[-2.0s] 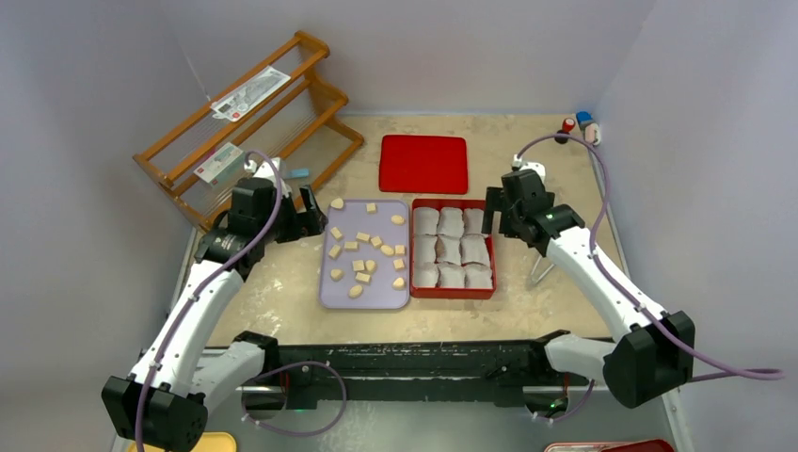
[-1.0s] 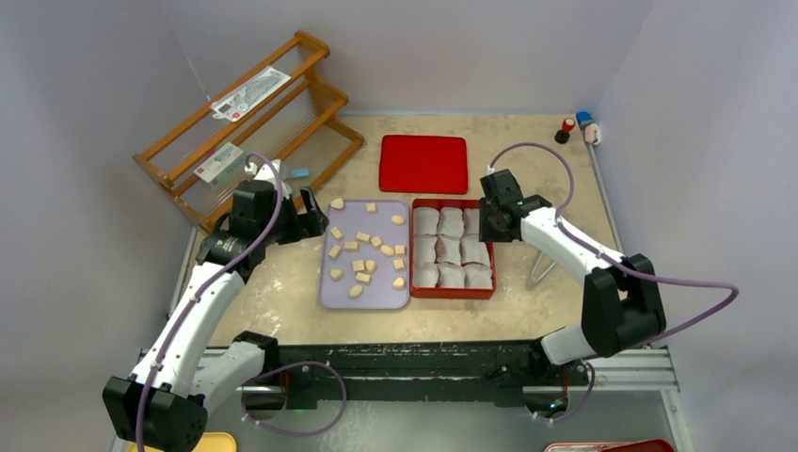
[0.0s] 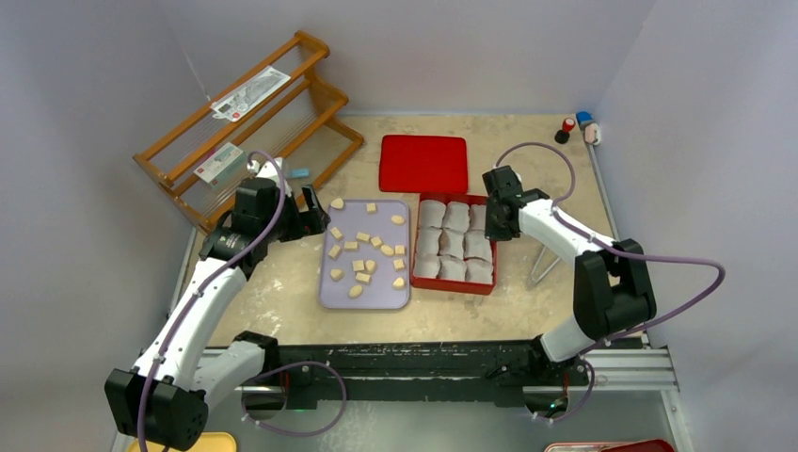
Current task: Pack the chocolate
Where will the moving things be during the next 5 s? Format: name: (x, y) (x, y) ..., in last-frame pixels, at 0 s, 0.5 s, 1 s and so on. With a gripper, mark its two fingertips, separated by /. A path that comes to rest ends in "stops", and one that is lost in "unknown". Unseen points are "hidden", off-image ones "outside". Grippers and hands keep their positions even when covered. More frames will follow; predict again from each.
red box with white paper cups: (454, 243) (464, 242) (475, 241) (483, 239) (490, 230) (497, 212) (501, 206) stops
robot's left gripper: (294, 224)/(329, 218) (295, 226)/(329, 219) (296, 225)/(330, 219) (298, 225)/(331, 219) (298, 225)/(332, 220) (299, 226)/(333, 221) (301, 225)/(334, 220) (301, 225)/(334, 220) (301, 224)/(335, 219) (310, 221)/(342, 218) (311, 227)/(344, 225)
robot's right gripper: (495, 237)/(495, 237) (507, 238)/(507, 238) (519, 238)/(519, 238) (531, 238)/(531, 238) (536, 233)/(536, 233) (540, 219)/(540, 219) (541, 212)/(548, 215) (534, 206)/(551, 213) (542, 188)/(561, 198) (556, 199)/(575, 211) (559, 224)/(579, 235)

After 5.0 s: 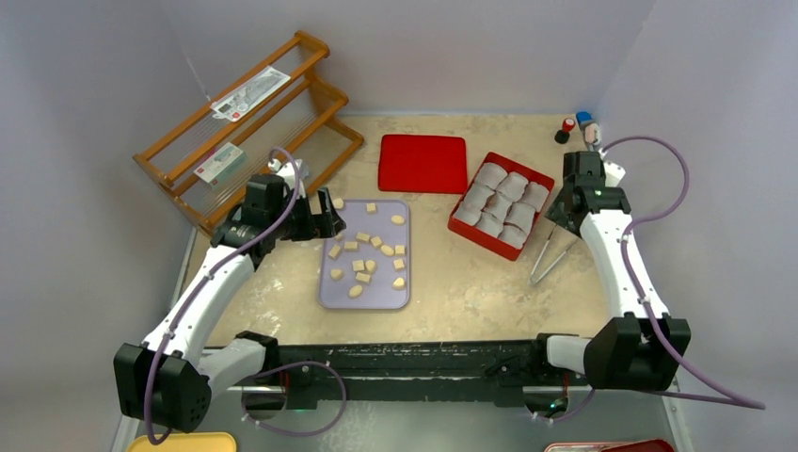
robot's left gripper: (312, 227)/(345, 225) (305, 226)/(339, 223) (306, 227)/(339, 225) (308, 224)/(341, 222) (313, 224)/(345, 222) (318, 224)/(350, 222) (320, 223)/(353, 223) (321, 224)/(354, 224) (326, 225)/(357, 224) (331, 218)/(363, 219) (338, 222)/(371, 225)
robot's right gripper: (560, 220)/(579, 231) (546, 242)/(578, 260) (540, 246)/(571, 262) (539, 248)/(568, 263) (541, 249)/(567, 264) (546, 251)/(563, 262) (545, 253)/(567, 268) (543, 257)/(567, 273) (547, 253)/(562, 263) (552, 257)/(559, 262) (543, 246)/(550, 251)

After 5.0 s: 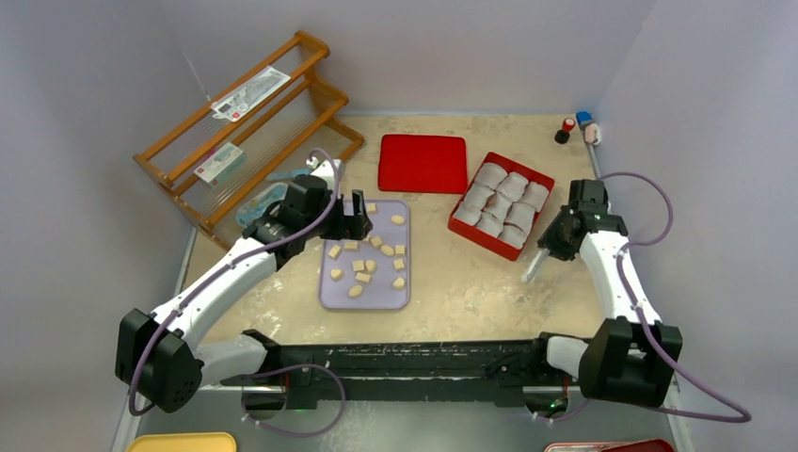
metal tongs: (547, 248) (492, 245) (463, 260) (452, 274) stops
robot's right gripper: (541, 246)/(548, 251) (485, 244)/(493, 245) (456, 269)/(463, 267) (452, 281)/(459, 278) (449, 285)/(457, 281) (448, 287)/(462, 280) (445, 285)/(466, 275) (449, 289)/(472, 279) (448, 293)/(472, 286) (449, 290)/(471, 284) (454, 288)/(466, 285)

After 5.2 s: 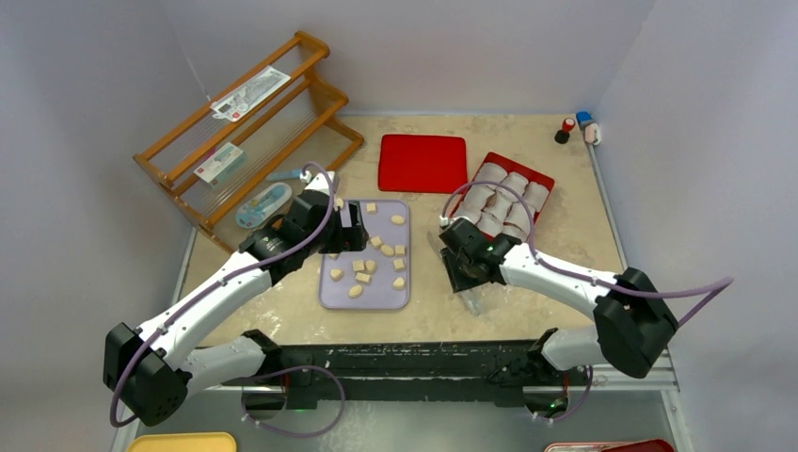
metal tongs: (455, 272) (443, 267) (415, 282) (407, 295) (404, 295) (402, 293) (399, 291) (397, 288) (399, 285) (403, 279) (405, 276)
robot's left gripper: (331, 236)/(367, 236) (327, 240)/(363, 236) (320, 243)/(357, 239) (317, 241)/(354, 237) (317, 241)/(354, 237) (316, 241)/(353, 236) (313, 239)/(351, 233) (310, 239)/(348, 233) (301, 231)/(340, 224) (294, 227)/(334, 218) (294, 228)/(333, 219)
robot's right gripper: (454, 285)/(466, 282) (445, 281)/(455, 276) (420, 299)/(430, 291) (414, 307)/(424, 299) (411, 306)/(421, 297) (410, 305)/(419, 297) (407, 306)/(418, 297) (403, 303)/(413, 294) (408, 298)/(416, 290) (410, 293)/(419, 286) (410, 287)/(419, 280)

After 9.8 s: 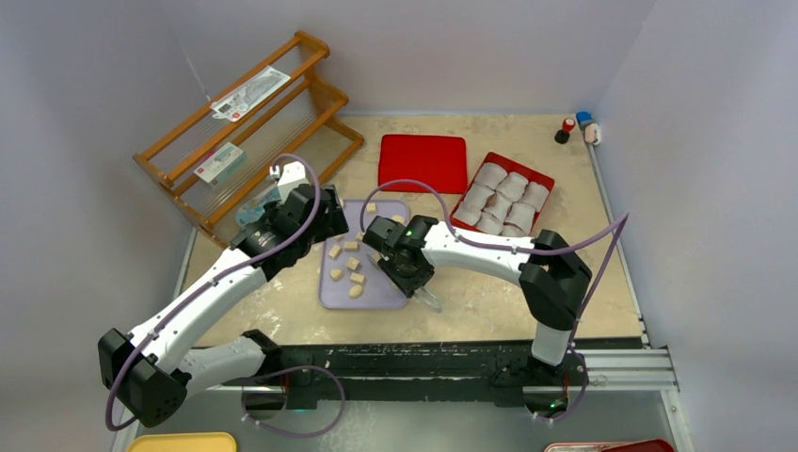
metal tongs: (403, 280) (401, 277) (408, 268) (402, 272) (397, 278) (395, 274) (395, 270) (424, 250) (472, 217) (499, 197) (501, 195)
robot's right gripper: (411, 293)/(420, 285) (409, 290)/(417, 282) (409, 279)/(417, 272) (409, 284)/(419, 276) (404, 291)/(417, 280) (403, 287)/(409, 281) (401, 286)/(407, 280) (408, 265)/(415, 259) (470, 218)/(480, 215) (496, 212)/(505, 212) (497, 205)/(506, 205)

